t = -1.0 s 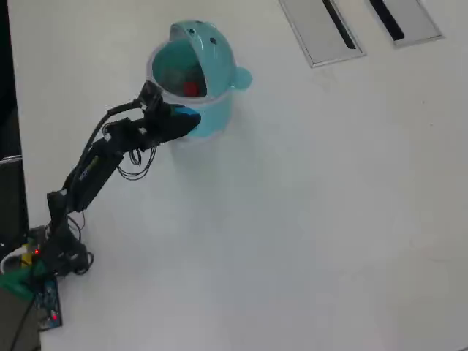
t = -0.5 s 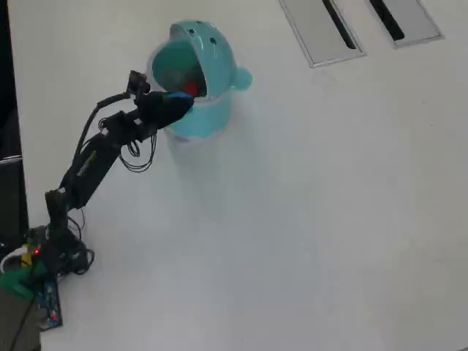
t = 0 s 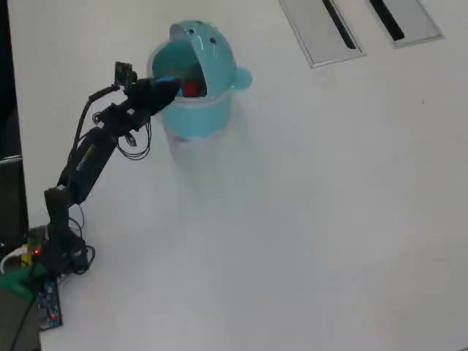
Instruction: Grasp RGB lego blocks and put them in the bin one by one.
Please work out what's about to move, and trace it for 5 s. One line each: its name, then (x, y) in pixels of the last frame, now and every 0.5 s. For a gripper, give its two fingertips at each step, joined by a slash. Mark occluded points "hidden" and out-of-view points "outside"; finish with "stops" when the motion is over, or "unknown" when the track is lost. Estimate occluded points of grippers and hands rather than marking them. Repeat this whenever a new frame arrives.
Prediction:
blue lego block: (166, 82) (176, 80) (173, 69) hidden hidden hidden hidden hidden hidden hidden hidden
gripper: (167, 75)/(176, 76) (175, 71)/(184, 73) (172, 59)/(181, 60) (162, 54)/(177, 58) (177, 66)/(191, 72) (174, 75)/(187, 82) (168, 115)/(179, 125) (160, 136)/(171, 150) (152, 158)/(161, 174) (149, 172)/(157, 187) (148, 181)/(155, 197)

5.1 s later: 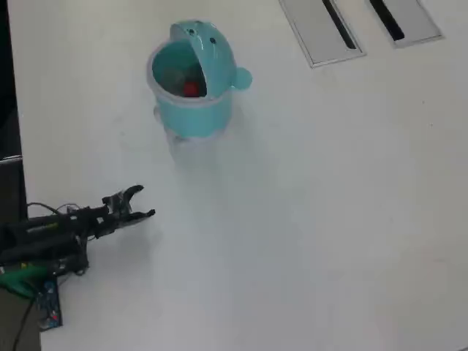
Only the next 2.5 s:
gripper: (146, 186)/(153, 202) (138, 202)/(144, 217) (136, 205)/(142, 221) (140, 208)/(137, 225) (143, 210)/(137, 225) (147, 215)/(137, 225)

